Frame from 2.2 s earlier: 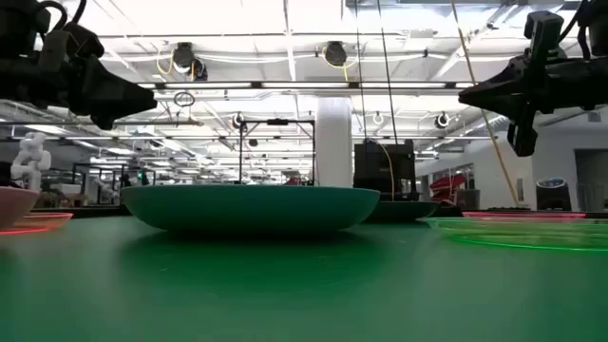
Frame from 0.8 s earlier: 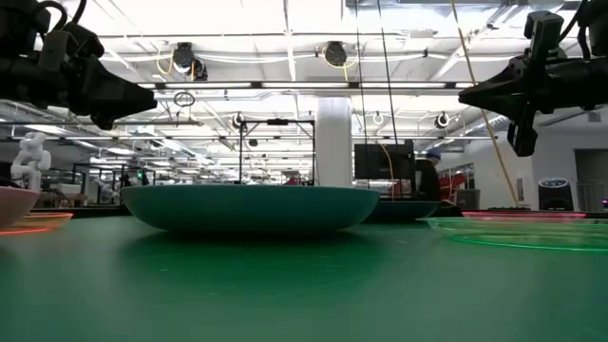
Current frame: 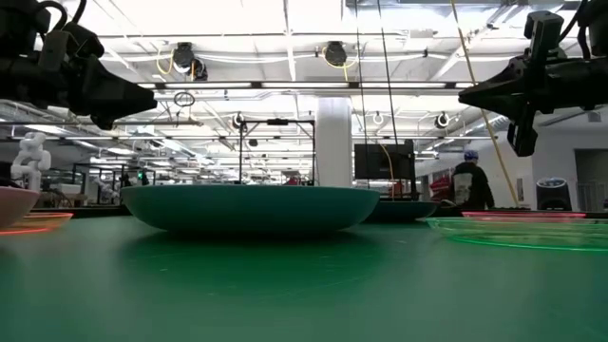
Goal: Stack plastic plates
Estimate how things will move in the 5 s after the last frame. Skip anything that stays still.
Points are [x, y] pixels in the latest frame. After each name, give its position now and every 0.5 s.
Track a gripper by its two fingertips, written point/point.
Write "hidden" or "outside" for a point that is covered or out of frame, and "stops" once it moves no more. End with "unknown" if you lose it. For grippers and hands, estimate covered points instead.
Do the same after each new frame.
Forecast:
robot's left gripper: [155, 104]/[151, 96] [155, 104]/[151, 96] [155, 104]/[151, 96] [157, 96]/[153, 87] [149, 30]/[142, 13] [152, 37]/[145, 21] [153, 40]/[147, 24] [154, 44]/[148, 27] stops
robot's right gripper: [462, 105]/[462, 108] [462, 106]/[462, 108] [462, 106]/[462, 108] [461, 103]/[461, 106] [461, 100]/[461, 103] [477, 21]/[475, 24] [488, 12]/[486, 16] [500, 14]/[500, 17] [462, 62]/[462, 65] [458, 64]/[459, 67] [424, 69]/[425, 71]

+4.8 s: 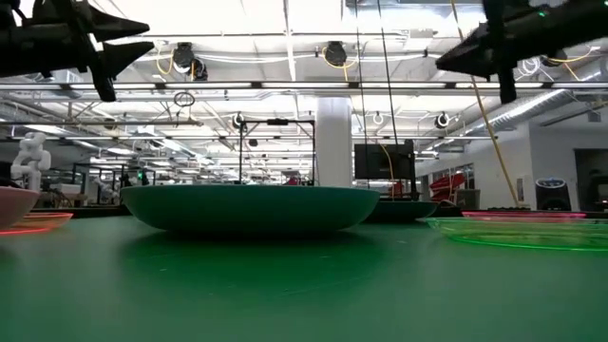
robot's left gripper: [153, 43]/[148, 26] [155, 51]/[151, 34] [153, 43]/[148, 26] [148, 32]/[144, 16] [140, 9]/outside [141, 12]/outside [141, 12]/[140, 1] [141, 13]/[140, 2] [143, 18]/[142, 6] stops
robot's right gripper: [433, 63]/[434, 65] [409, 67]/[410, 69] [397, 85]/[398, 85] [390, 89]/[392, 90] [335, 44]/[336, 46] [289, 71]/[290, 72] [263, 115]/[264, 115] [230, 119]/[231, 119] [291, 168]/[292, 168] [291, 180]/[296, 181] [287, 199]/[294, 200]

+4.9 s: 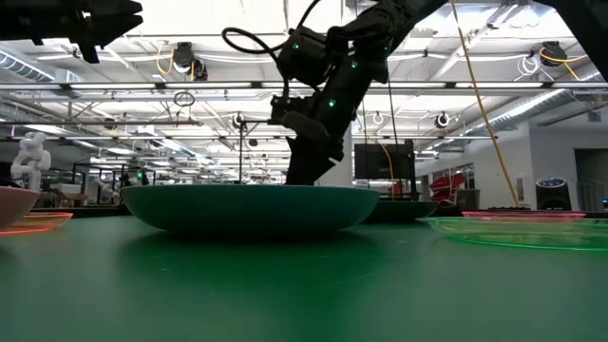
large teal plate: [251, 209] [248, 209] [246, 208] [244, 163] [232, 133] [222, 144] [219, 170] [215, 192] [211, 195] stops
robot's left gripper: [143, 18]/[142, 7] [143, 18]/[142, 6] [143, 18]/[141, 6] [143, 19]/[142, 7] [143, 17]/[141, 6] [142, 15]/[141, 4] [143, 17]/[141, 6] [143, 18]/[142, 7] [143, 19]/[142, 8] [146, 13]/outside [166, 33]/[161, 16]
robot's right gripper: [286, 195]/[293, 196] [287, 207]/[293, 208] [288, 207]/[289, 207] [285, 181]/[285, 181] [275, 135]/[275, 135] [263, 157]/[263, 157] [265, 177]/[265, 177] [267, 179]/[271, 180] [274, 166]/[283, 168] [302, 102]/[306, 104] outside

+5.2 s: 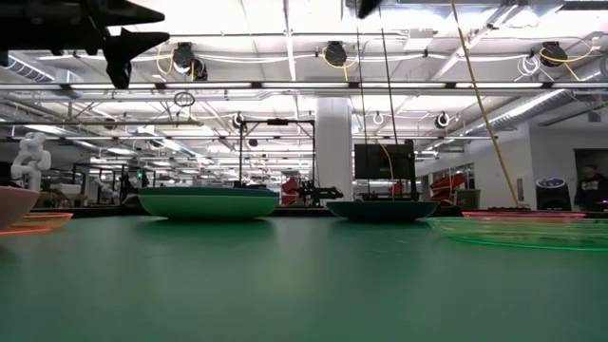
small dark teal plate: [383, 211] [383, 211] [383, 211] [383, 211] [377, 204] [364, 189] [352, 173] [318, 160] [267, 154] [249, 155] [245, 160]
robot's left gripper: [169, 35]/[164, 18] [172, 43]/[170, 28] [164, 36]/[167, 27] [160, 22]/[163, 14] [161, 24]/[164, 16] [162, 29]/[166, 21] [162, 30]/[166, 22] [163, 31]/[166, 24] stops
robot's right gripper: [363, 21]/[361, 25] [367, 119]/[370, 119] [343, 179]/[347, 179] [358, 190]/[362, 189] [367, 215]/[370, 211] [369, 221]/[369, 219] [361, 189]/[361, 189] [310, 139]/[310, 139] [272, 152]/[272, 152] [244, 164]/[244, 164] [247, 167]/[247, 166]

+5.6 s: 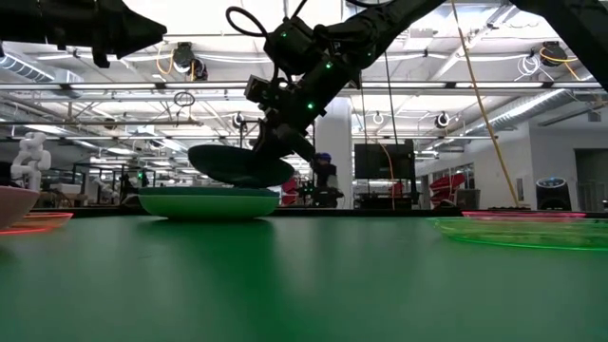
small dark teal plate: [241, 166] [241, 166] [238, 174] [232, 178] [223, 197] stops
robot's left gripper: [164, 37]/[168, 29] [164, 37]/[168, 30] [164, 38]/[168, 31] [164, 38]/[168, 30] [166, 45]/[169, 36] [175, 73]/[175, 60] [174, 79]/[171, 60] [98, 93]/[87, 72] [29, 84]/[7, 60] outside outside
robot's right gripper: [247, 167]/[247, 166] [247, 167]/[247, 166] [247, 168]/[247, 165] [241, 162]/[242, 157] [251, 154]/[254, 147] [299, 128]/[298, 128] [312, 97]/[311, 97] [339, 28]/[339, 28] [370, 24]/[369, 24] [390, 36]/[388, 38] [392, 34]/[389, 37]

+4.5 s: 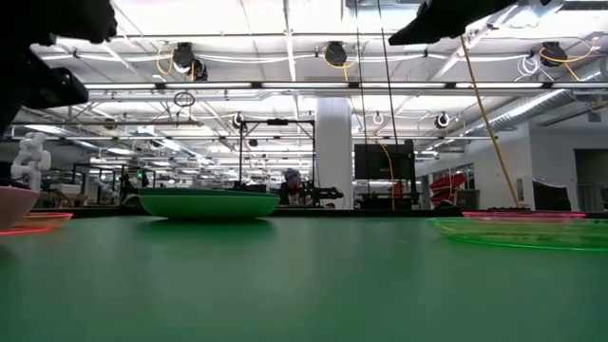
opaque pink plate: [13, 206] [13, 206] [13, 206] [13, 206] [12, 207] [15, 207] [34, 200] [79, 170] [179, 143] [207, 153] [230, 161]
robot's left gripper: outside outside [38, 177]/outside [39, 208]/outside [41, 220]/outside [25, 218]/[7, 218] [35, 198]/[33, 198] [123, 153]/[122, 153] [193, 129]/[193, 128] [202, 129]/[202, 128] [203, 156]/[204, 156]
robot's right gripper: [390, 36]/[388, 38] [392, 34]/[389, 37] [392, 34]/[389, 37] [392, 34]/[389, 37] [392, 35]/[389, 37] [392, 35]/[389, 37] [393, 38]/[390, 40] [395, 40]/[392, 43] [395, 41]/[392, 44] [395, 41]/[392, 44] [398, 46]/[394, 48]

